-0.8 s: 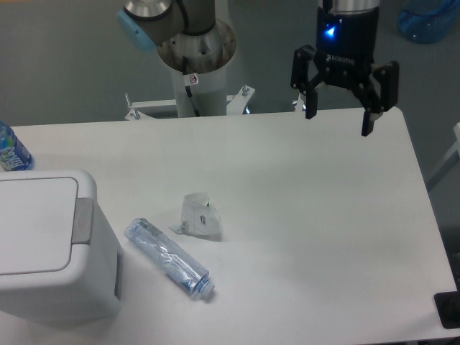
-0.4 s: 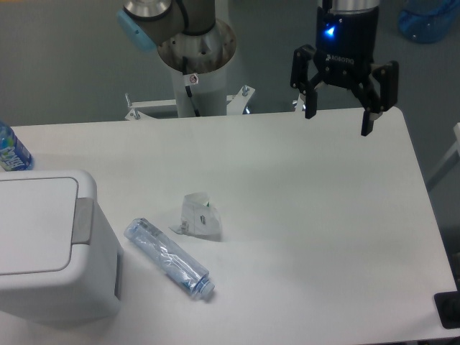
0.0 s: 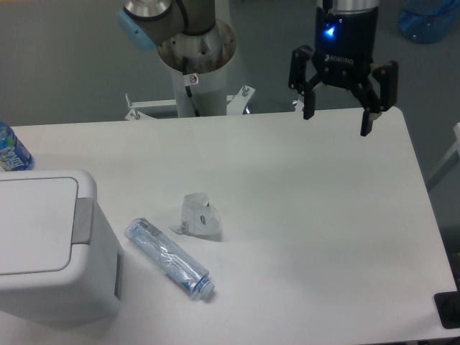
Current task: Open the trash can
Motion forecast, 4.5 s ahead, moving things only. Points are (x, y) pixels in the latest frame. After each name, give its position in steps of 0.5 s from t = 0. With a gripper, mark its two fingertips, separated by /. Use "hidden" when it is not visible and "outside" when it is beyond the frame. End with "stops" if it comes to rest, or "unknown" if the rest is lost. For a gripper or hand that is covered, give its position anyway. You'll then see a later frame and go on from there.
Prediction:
gripper: (365, 132)/(313, 117) (341, 146)/(283, 136) (270, 182)/(211, 173) (203, 217)/(146, 203) (170, 231)/(113, 218) (154, 230)/(97, 219) (139, 233)/(83, 220) (140, 237)/(84, 224) stops

